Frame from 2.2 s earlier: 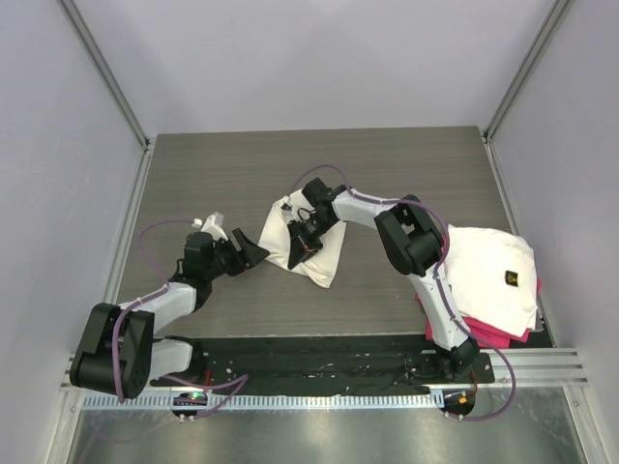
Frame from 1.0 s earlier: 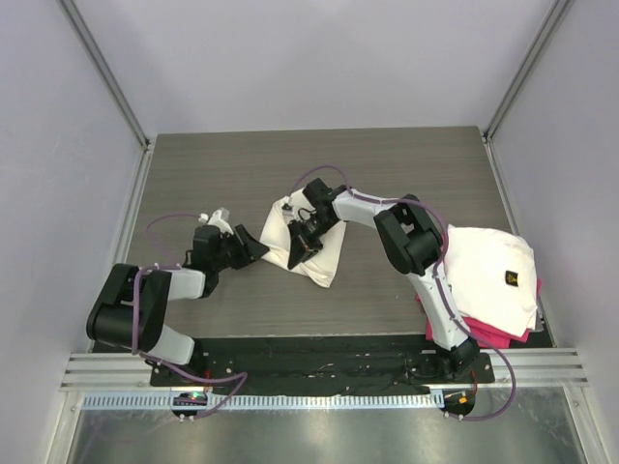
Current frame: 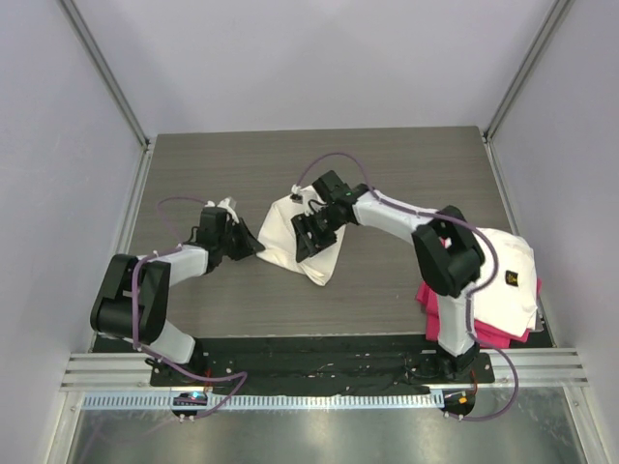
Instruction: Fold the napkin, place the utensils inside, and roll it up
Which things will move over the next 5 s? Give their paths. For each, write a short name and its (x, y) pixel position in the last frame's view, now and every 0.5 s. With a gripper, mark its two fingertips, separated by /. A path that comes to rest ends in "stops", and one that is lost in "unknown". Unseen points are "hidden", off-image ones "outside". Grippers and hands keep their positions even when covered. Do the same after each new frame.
robot's right gripper: (296, 261)/(308, 256) (303, 277)/(318, 259) (307, 284)/(315, 273) (300, 289)/(301, 289) (304, 286)/(307, 285) (287, 281)/(294, 272) (307, 285)/(311, 282) (285, 280)/(295, 265) (271, 280)/(279, 262) (268, 273)/(274, 259) (270, 267)/(274, 259)

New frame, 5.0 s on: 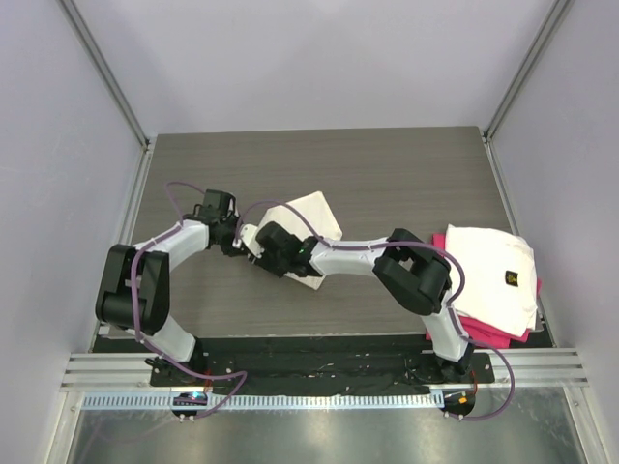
white cloth napkin: (297, 241) (293, 248) (295, 259) stops
robot's left gripper: (252, 252)/(254, 251) (240, 253)/(257, 245) (241, 265)/(258, 256) (238, 264)/(256, 256) (244, 262)/(255, 257) (250, 261)/(252, 260) (250, 263)/(252, 262) (250, 264)/(253, 263) (242, 265)/(258, 257) (232, 269)/(250, 261) (241, 261)/(255, 255)
robot's right gripper: (271, 267)/(274, 259) (268, 275)/(270, 271) (268, 281)/(270, 279) (269, 283)/(270, 281) (269, 282)/(270, 281) (268, 280)/(273, 275) (267, 288)/(275, 268) (273, 291)/(280, 271) (275, 285)/(276, 280) stops

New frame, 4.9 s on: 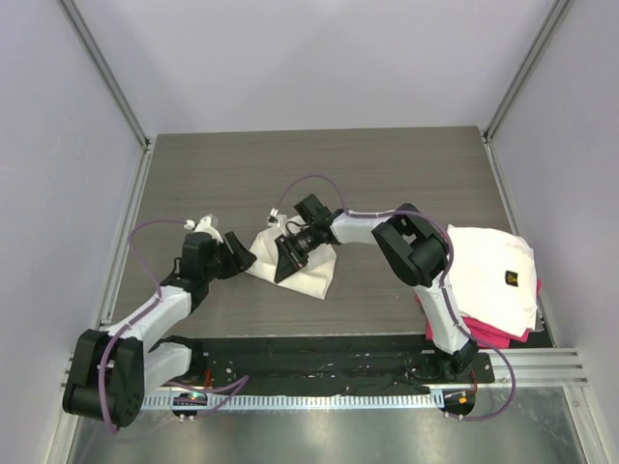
white cloth napkin: (295, 260) (296, 260) (298, 260) (298, 259) (298, 259) (297, 261) (297, 262) (299, 267) stops
robot's left gripper: (240, 262)/(254, 256) (252, 258)/(254, 257) (260, 254)/(260, 254) (260, 255)/(260, 255) (259, 256)/(260, 256) (259, 257)/(259, 256) (240, 254)/(258, 248) (238, 269)/(257, 260) (250, 273)/(264, 264) (259, 273)/(260, 272) (259, 273)/(260, 273)
robot's right gripper: (276, 283)/(278, 281) (276, 282)/(278, 281) (279, 279)/(287, 271) (272, 285)/(281, 264) (277, 288)/(286, 267) (277, 281)/(282, 269) (278, 279)/(280, 274) (282, 288)/(284, 284) (284, 292)/(285, 290) (284, 290)/(286, 288) (280, 288)/(292, 267)

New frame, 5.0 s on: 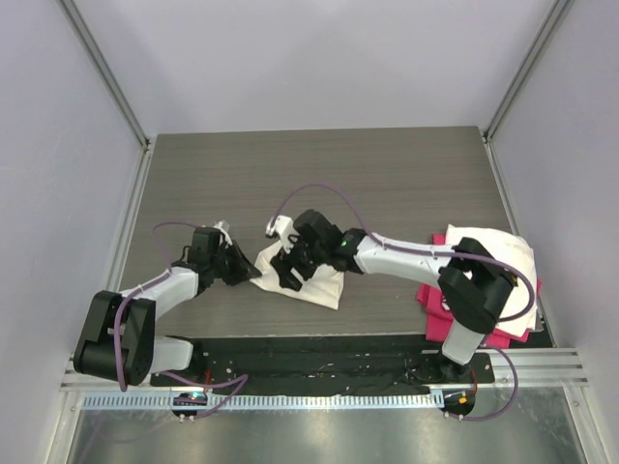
robot's left gripper: (260, 273)/(260, 273) (259, 275)/(259, 275) (258, 274)/(259, 274) (244, 270)/(261, 261) (241, 272)/(256, 266) (251, 275)/(260, 271) (258, 274)/(258, 274) (258, 274)/(258, 274) (258, 274)/(258, 274) (258, 271)/(258, 270) (260, 265)/(260, 265)
robot's right gripper: (281, 286)/(292, 266) (285, 298)/(295, 274) (285, 290)/(288, 282) (282, 293)/(285, 288) (284, 299)/(287, 296) (284, 298)/(287, 297) (284, 295)/(295, 289) (311, 288)/(326, 273) (323, 299)/(330, 293) (323, 303)/(327, 301) (323, 300)/(328, 299)

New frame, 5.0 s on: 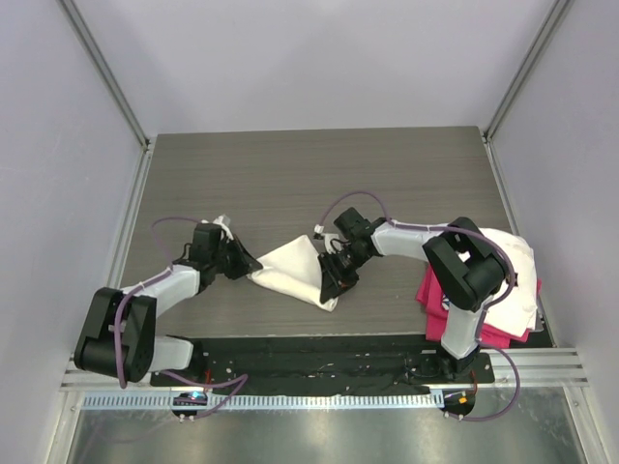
white cloth napkin: (298, 273) (297, 269) (297, 267) (296, 267) (295, 268) (293, 279) stops
robot's left gripper: (259, 266)/(260, 266) (260, 268)/(260, 268) (259, 269)/(260, 268) (259, 269)/(260, 268) (259, 267)/(260, 267) (240, 266)/(257, 257) (237, 283)/(255, 273) (250, 277)/(255, 273) (255, 276)/(256, 275) stops
robot's right gripper: (324, 300)/(328, 299) (310, 264)/(330, 249) (285, 289)/(296, 261) (284, 293)/(291, 267) (286, 283)/(289, 274) (285, 291)/(288, 284) (283, 294)/(286, 290) (282, 294)/(285, 292) (284, 284)/(295, 268) (278, 299)/(286, 272) (279, 299)/(286, 275)

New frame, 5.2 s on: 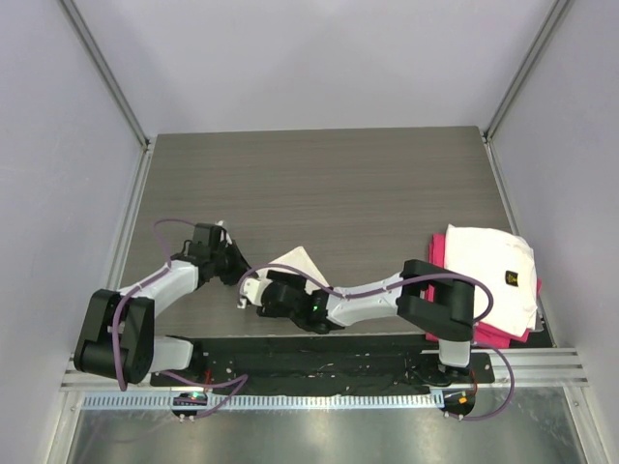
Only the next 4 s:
robot's left gripper: (256, 276)/(257, 275) (251, 276)/(260, 271) (227, 272)/(250, 259) (231, 272)/(249, 263) (240, 266)/(253, 260) (248, 265)/(253, 263) (254, 263)/(255, 263) stops
robot's right gripper: (281, 297)/(287, 276) (283, 291)/(285, 284) (278, 292)/(281, 287) (276, 292)/(278, 288) (277, 292)/(279, 289) (277, 291)/(279, 289) (281, 283)/(289, 275) (272, 294)/(282, 269) (277, 295)/(284, 269)

